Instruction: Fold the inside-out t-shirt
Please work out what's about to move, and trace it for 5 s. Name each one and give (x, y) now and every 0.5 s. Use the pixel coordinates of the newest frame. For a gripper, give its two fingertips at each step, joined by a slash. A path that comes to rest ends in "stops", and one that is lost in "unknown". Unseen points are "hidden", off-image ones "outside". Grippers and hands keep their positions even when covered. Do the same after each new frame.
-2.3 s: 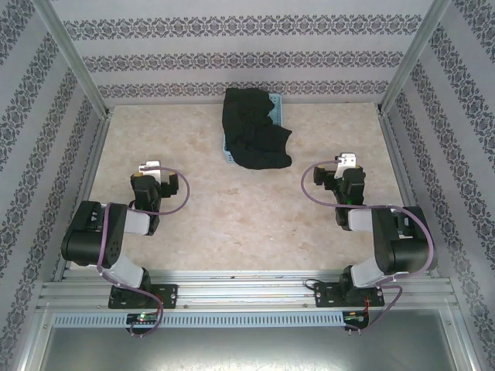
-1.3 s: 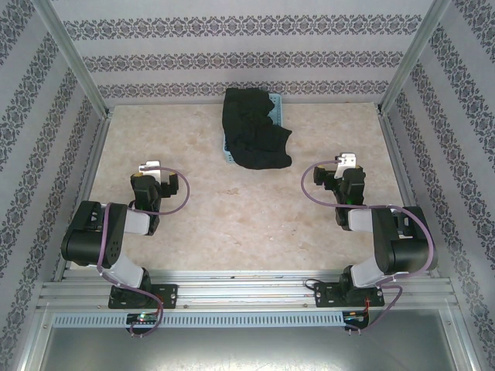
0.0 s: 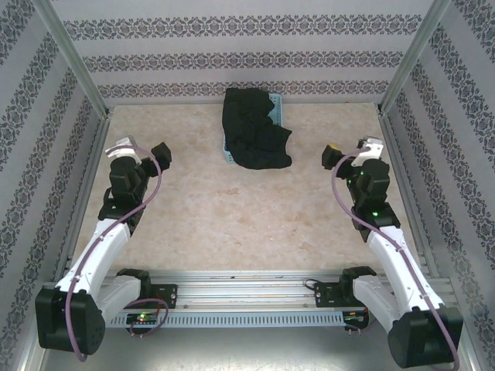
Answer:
black t-shirt: (254, 131) (254, 131) (254, 131) (254, 131) (252, 129) (216, 131) (172, 134) (161, 111) (227, 120) (259, 178) (257, 200)
light blue plastic basket: (253, 128) (253, 128) (253, 128) (253, 128) (253, 128) (215, 131) (168, 135) (140, 138) stops
robot's left gripper: (135, 155)/(161, 145) (158, 169)/(179, 157) (217, 142)/(243, 138) (237, 127)/(262, 126) (238, 136)/(246, 136) (183, 142)/(185, 141) (130, 146)/(131, 145) (140, 92)/(142, 92) (232, 68)/(234, 68) (237, 182)/(256, 185) (224, 202)/(241, 204)
robot's right gripper: (332, 146)/(360, 151) (301, 145)/(327, 151) (276, 139)/(301, 144) (305, 166)/(332, 174) (312, 180)/(337, 190) (318, 183)/(343, 194) (317, 185)/(341, 196) (317, 184)/(342, 196) (318, 180)/(343, 191) (313, 180)/(337, 191) (287, 179)/(309, 186)

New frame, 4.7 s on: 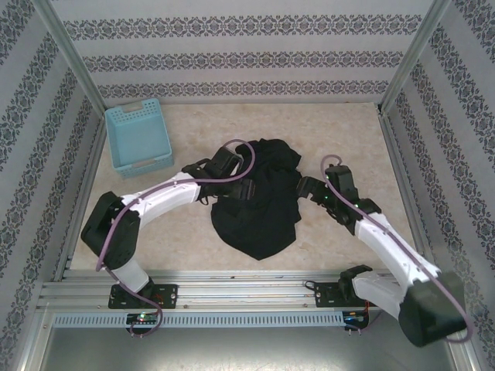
black t-shirt: (258, 200) (257, 200) (247, 167) (236, 149) (229, 151) (232, 180) (237, 199) (237, 199) (236, 199) (244, 190) (252, 183)
robot's left gripper: (227, 186)/(248, 190) (226, 207)/(233, 208) (198, 129)/(198, 129) (204, 157)/(204, 157) (182, 111)/(183, 111) (225, 197)/(227, 197) (219, 161)/(241, 163) (233, 141)/(254, 142) (244, 143)/(250, 143) (241, 133)/(241, 133) (186, 117)/(186, 117)
robot's right gripper: (304, 184)/(328, 194) (279, 178)/(293, 182) (314, 135)/(315, 135) (310, 177)/(310, 177) (307, 115)/(307, 115) (311, 184)/(314, 186) (315, 181)/(331, 189) (312, 195)/(326, 205) (305, 193)/(314, 199) (320, 184)/(321, 185) (323, 168)/(325, 168)

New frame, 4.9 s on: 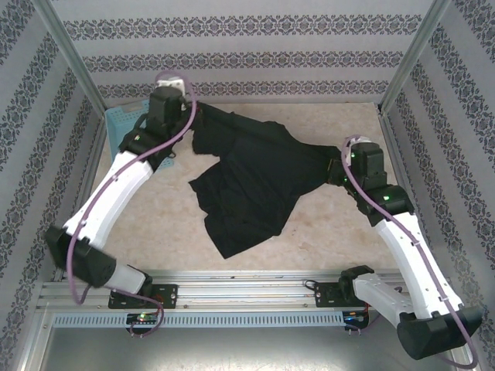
black t-shirt: (254, 178) (241, 202) (241, 202) (241, 201) (244, 196) (258, 151) (259, 170) (266, 162) (268, 172) (266, 191) (266, 194)
robot's left gripper: (195, 106)/(195, 106) (167, 185)/(167, 185) (167, 185)/(167, 185) (167, 183)/(167, 183) (154, 159)/(154, 159) (125, 102)/(125, 102) (153, 105)/(153, 105) (117, 107)/(118, 107) (107, 92)/(107, 92) (177, 104)/(177, 104) (191, 118)/(191, 118)
robot's right gripper: (334, 164)/(336, 164) (293, 205)/(310, 205) (292, 200)/(307, 204) (297, 202)/(297, 202) (332, 179)/(333, 179) (391, 115)/(392, 115) (368, 121)/(369, 121) (405, 121)/(406, 121) (445, 107)/(446, 107) (352, 101)/(353, 101) (324, 113)/(324, 114)

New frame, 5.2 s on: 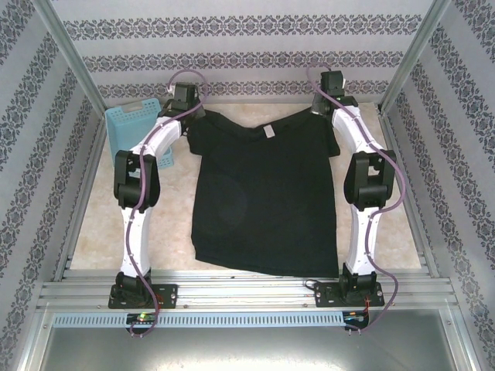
black t-shirt: (266, 194) (265, 187) (265, 187) (266, 181) (268, 175) stops
robot's left gripper: (191, 109)/(191, 109) (180, 101)/(199, 95) (208, 174)/(230, 176) (212, 206)/(232, 206) (238, 206)/(258, 219) (249, 231)/(260, 250) (244, 229)/(251, 241) (245, 226)/(251, 236) (249, 229)/(249, 230) (257, 195)/(257, 196) (266, 181)/(266, 181)
robot's right gripper: (327, 105)/(327, 105) (318, 109)/(338, 114) (303, 198)/(323, 204) (304, 196)/(321, 207) (310, 178)/(327, 189) (314, 201)/(333, 212) (314, 201)/(333, 213) (314, 201)/(333, 213) (314, 202)/(333, 214) (291, 206)/(309, 210) (259, 228)/(277, 225)

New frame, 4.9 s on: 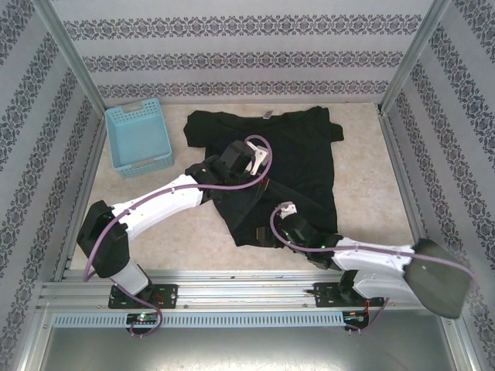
black t-shirt: (271, 174) (272, 168) (273, 160) (273, 157) (272, 155) (258, 165) (257, 165) (255, 174) (252, 186) (248, 194) (244, 185)
robot's left gripper: (265, 181)/(265, 181) (266, 169)/(266, 169) (266, 159)/(266, 159) (260, 159)/(261, 159) (267, 134)/(267, 134) (274, 121)/(275, 121) (269, 117)/(269, 117) (217, 103)/(217, 103) (206, 141)/(206, 141) (213, 168)/(224, 169) (247, 183)/(260, 188)
robot's right gripper: (261, 229)/(279, 226) (247, 212)/(266, 209) (254, 186)/(272, 188) (261, 169)/(279, 172) (256, 158)/(277, 164) (257, 156)/(280, 162) (266, 163)/(273, 165) (265, 173)/(265, 173) (264, 181)/(264, 181) (270, 182)/(270, 182) (270, 185)/(270, 184)

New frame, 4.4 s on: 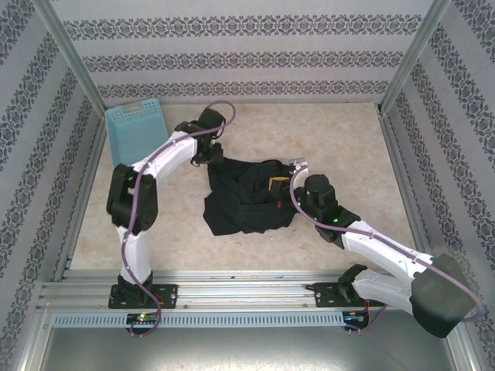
black t-shirt: (249, 196) (245, 187) (241, 178) (241, 178) (244, 189) (245, 191) (261, 184) (269, 191) (273, 199) (272, 197) (278, 157)
robot's left gripper: (208, 159)/(215, 159) (246, 182)/(260, 187) (246, 173)/(247, 173) (217, 159)/(217, 159) (218, 176)/(234, 178) (240, 188)/(259, 193) (233, 169)/(234, 169) (224, 162)/(224, 162) (227, 180)/(227, 180) (226, 176)/(227, 176) (232, 90)/(232, 90)
robot's right gripper: (270, 180)/(270, 180) (270, 183)/(270, 183) (281, 186)/(281, 186) (311, 194)/(311, 194) (304, 188)/(322, 191) (284, 188)/(303, 191) (310, 175)/(311, 176) (314, 210)/(319, 213) (271, 191)/(290, 189) (273, 188)/(273, 188) (341, 104)/(342, 104)

